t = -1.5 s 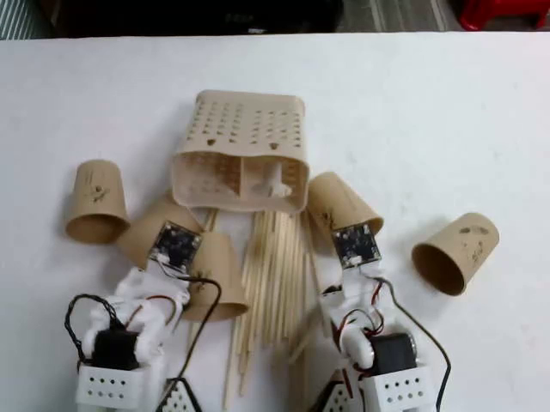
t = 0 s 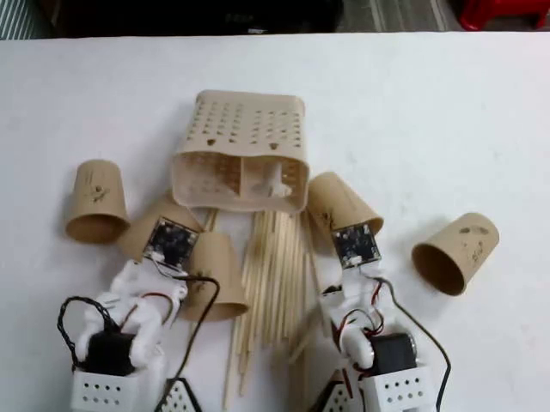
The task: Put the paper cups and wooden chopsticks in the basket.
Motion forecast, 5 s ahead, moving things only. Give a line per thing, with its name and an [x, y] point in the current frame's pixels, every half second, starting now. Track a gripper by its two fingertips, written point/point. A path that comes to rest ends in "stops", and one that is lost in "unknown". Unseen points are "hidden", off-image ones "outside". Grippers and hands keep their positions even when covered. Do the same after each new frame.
beige plastic basket: [242, 151] [242, 151] [242, 151] [242, 151] [238, 153] [240, 152] [259, 144] [275, 136] [277, 128] [280, 123] [280, 122]
left gripper: [155, 269]/[162, 271] [144, 265]/[153, 267] [134, 262]/[143, 264] stops
right gripper: [345, 273]/[353, 271] [336, 243]/[357, 233] [327, 213]/[360, 196] [300, 179]/[338, 163] [287, 166]/[311, 156] [299, 150]/[308, 147] [321, 134]/[330, 132] [339, 118]/[348, 117] [339, 107]/[354, 105] [351, 98]/[378, 92] [392, 182]/[423, 172]

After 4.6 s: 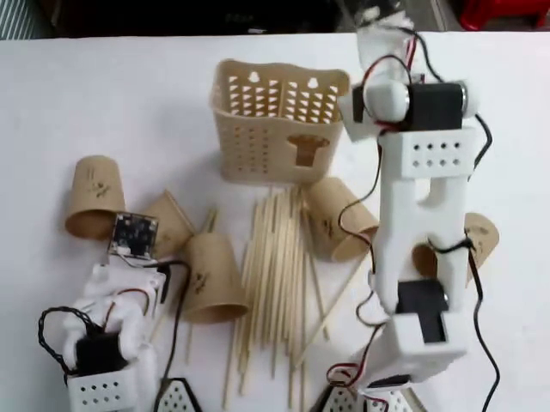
brown paper cup: [455, 253] [455, 253] [456, 252] [458, 244] [452, 224] [421, 153] [368, 89] [328, 70] [318, 86] [312, 106] [312, 106]
right gripper: [354, 96]/[383, 89] [399, 194]/[429, 183] [429, 245]/[457, 231] [445, 248]/[469, 236] [459, 223]/[469, 217] [443, 153]/[451, 149] [398, 92]/[406, 89] [360, 71]/[369, 69] [346, 81]/[355, 79] [354, 93]/[376, 87] [371, 170]/[397, 157]

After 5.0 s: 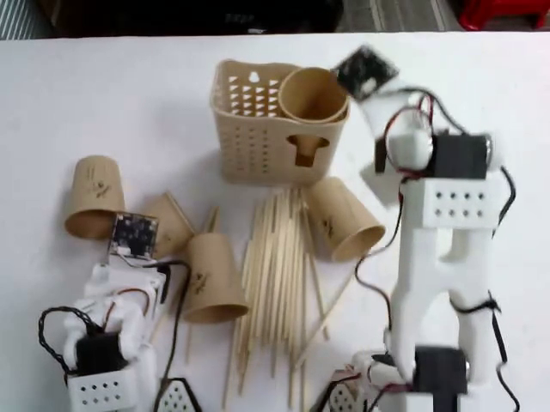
brown paper cup: [343, 219] [343, 219] [342, 219] [339, 219] [335, 218] [325, 222] [319, 231] [319, 241] [319, 251] stops
left gripper: [133, 262]/[142, 264] [133, 262]/[142, 264] [133, 262]/[142, 264] [133, 262]/[142, 264] [133, 262]/[142, 264] [133, 262]/[142, 264] [113, 256]/[133, 263] [78, 245]/[119, 262] [44, 235]/[105, 262] [53, 221]/[97, 244] [67, 196]/[100, 216]
right gripper: [371, 170]/[397, 157] [355, 240]/[377, 223] [352, 243]/[370, 225] [345, 235]/[360, 220] [336, 229]/[346, 221] [329, 225]/[335, 219] [325, 225]/[332, 219] [325, 230]/[332, 224] [326, 235]/[333, 229] stops

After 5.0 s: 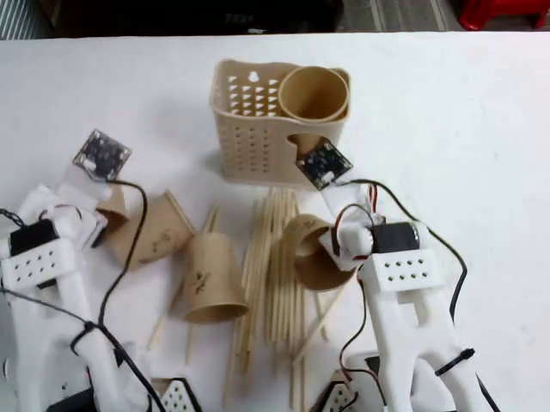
brown paper cup: [319, 252] [319, 252] [319, 252] [319, 253] [319, 253] [319, 253] [319, 253] [320, 255] [322, 258] [326, 244] [333, 202]
brown paper cup: [98, 198] [111, 205] [145, 195] [211, 162] [276, 129] [317, 102] [321, 85] [318, 92] [314, 99] stops
brown paper cup: [154, 230] [165, 243] [171, 251] [169, 249] [168, 248] [166, 247] stops
brown paper cup: [215, 279] [217, 289] [218, 295] stops
left gripper: [67, 196]/[100, 216] [87, 198]/[105, 209] [124, 186]/[132, 191] [184, 152]/[192, 157] [244, 119]/[252, 123] [282, 91]/[291, 97] [285, 73]/[297, 81] [234, 68]/[251, 75] [184, 62]/[206, 69] [125, 91]/[152, 95] [94, 142]/[122, 142]
right gripper: [325, 237]/[332, 231] [325, 239]/[332, 233] [325, 240]/[332, 234] [325, 241]/[332, 235] [325, 242]/[332, 236] [325, 242]/[332, 236] [325, 242]/[332, 236] [326, 242]/[333, 236] [327, 241]/[334, 235] [333, 226]/[340, 219] [347, 197]/[354, 190]

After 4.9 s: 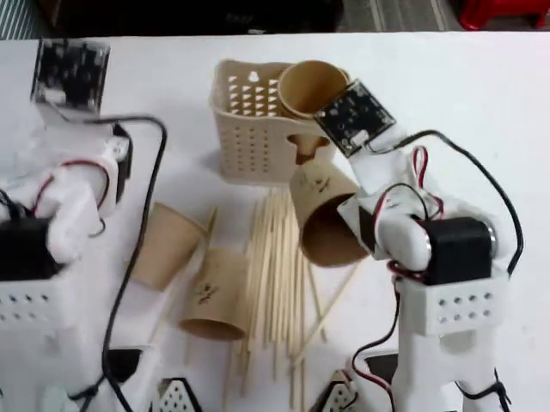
brown paper cup: [332, 214] [335, 157] [322, 107] [315, 95] [313, 86] [313, 96] stops
brown paper cup: [217, 295] [217, 295] [217, 295] [217, 295] [217, 295] [217, 295] [217, 295] [217, 295] [217, 292] [217, 298] [234, 291]
left gripper: [93, 130]/[121, 130] [95, 183]/[123, 183] [79, 203]/[109, 201] [73, 206]/[103, 203] stops
right gripper: [344, 204]/[351, 197] [353, 162]/[360, 153] [339, 101]/[346, 94] [333, 85]/[343, 79] [332, 80]/[355, 71] [317, 110]/[340, 99] [257, 203]/[275, 184] [230, 294]/[236, 271] [221, 322]/[224, 304] [224, 312]/[228, 302] [246, 285]/[251, 278]

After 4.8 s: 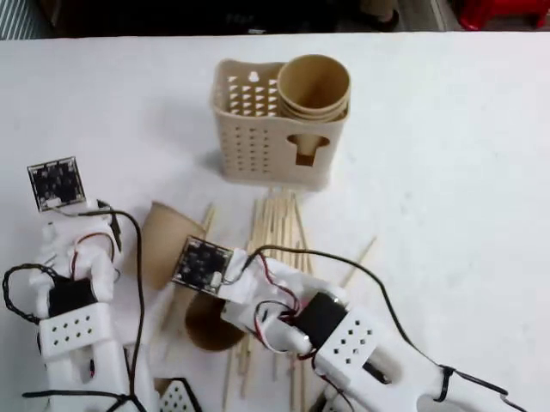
brown paper cup: [164, 245] [164, 245] [164, 245] [164, 245] [161, 248] [155, 243] [146, 170] [223, 69] [315, 45] [317, 69] [314, 88]
brown paper cup: [216, 312] [260, 259] [279, 252] [290, 247] [290, 248] [290, 248] [290, 249] [294, 259] stops
left gripper: [75, 206]/[104, 203] [76, 199]/[107, 194] [114, 194]/[147, 197] [144, 194]/[176, 204] [148, 206]/[162, 212] [144, 203]/[153, 206] [131, 140]/[139, 143] [195, 51]/[203, 54] [284, 31]/[291, 34] [285, 47]/[302, 53] [220, 63]/[240, 68]
right gripper: [226, 309]/[230, 301] [275, 250]/[282, 243] [294, 243]/[301, 236] [305, 239]/[312, 233] [305, 239]/[312, 233] [305, 239]/[312, 233] [305, 241]/[312, 235] [306, 249]/[313, 243] stops

